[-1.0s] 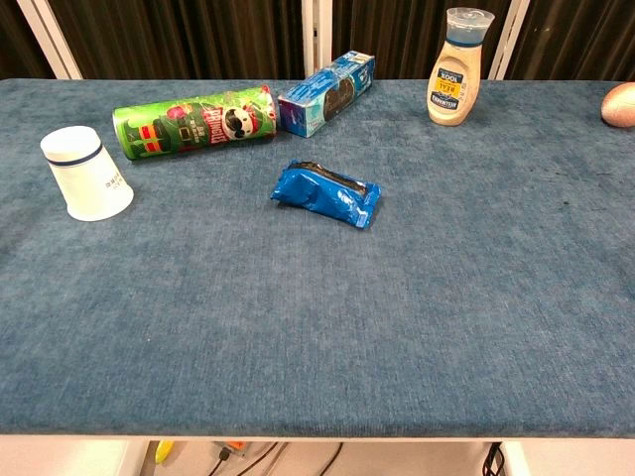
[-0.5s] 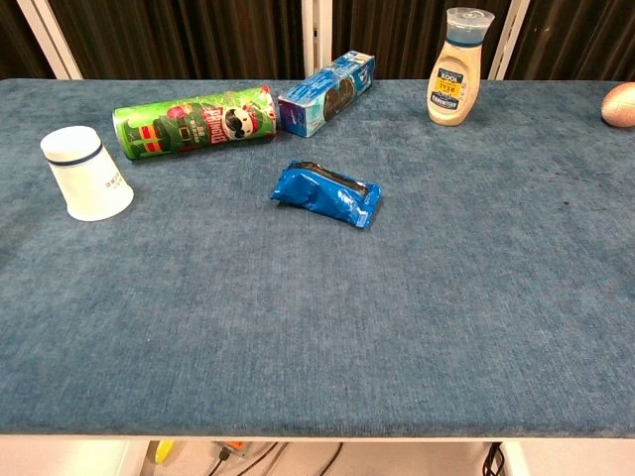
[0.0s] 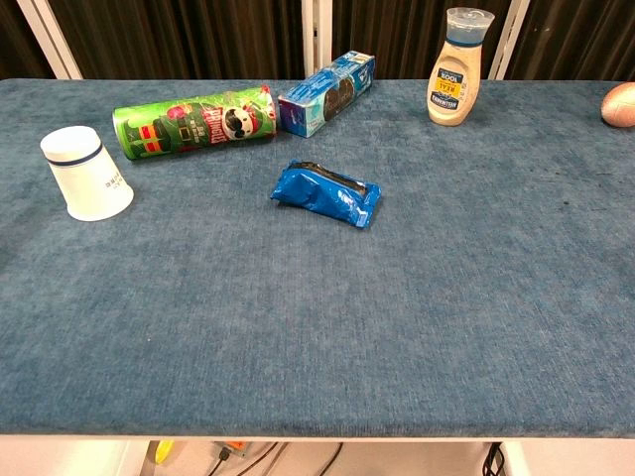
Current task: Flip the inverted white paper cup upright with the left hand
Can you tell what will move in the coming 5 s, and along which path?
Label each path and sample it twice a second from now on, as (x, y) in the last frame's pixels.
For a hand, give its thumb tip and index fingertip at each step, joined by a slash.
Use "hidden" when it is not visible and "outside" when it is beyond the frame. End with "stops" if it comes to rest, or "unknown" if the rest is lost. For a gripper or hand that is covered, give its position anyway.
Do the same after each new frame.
white paper cup: (87, 174) (87, 174) (87, 174) (88, 172) (92, 164) (103, 159) (99, 196) (121, 191) stops
left robot hand: outside outside (85, 208)/(153, 120) (76, 198)/(123, 153) (88, 186)/(114, 146) (103, 173)/(117, 132) (94, 202)/(104, 166) (88, 208)/(117, 158) (118, 220)/(162, 125) (120, 233)/(161, 164) (123, 219)/(162, 167)

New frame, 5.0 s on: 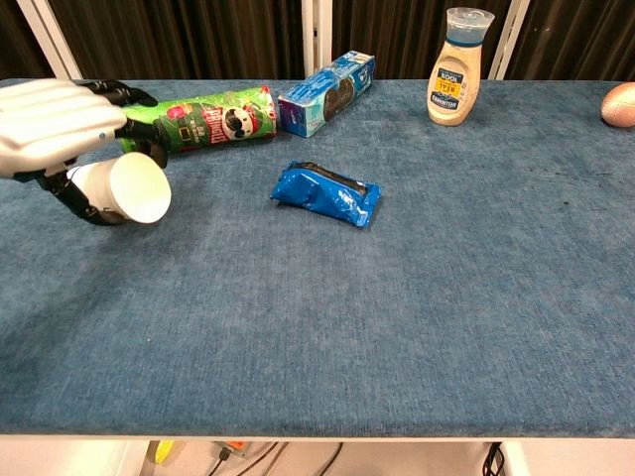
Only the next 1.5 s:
white paper cup: (121, 188) (112, 147) (67, 181) (73, 188)
left robot hand: (123, 219)/(162, 167) (120, 160)/(136, 106) (74, 192)/(79, 134) (63, 193)/(43, 126)

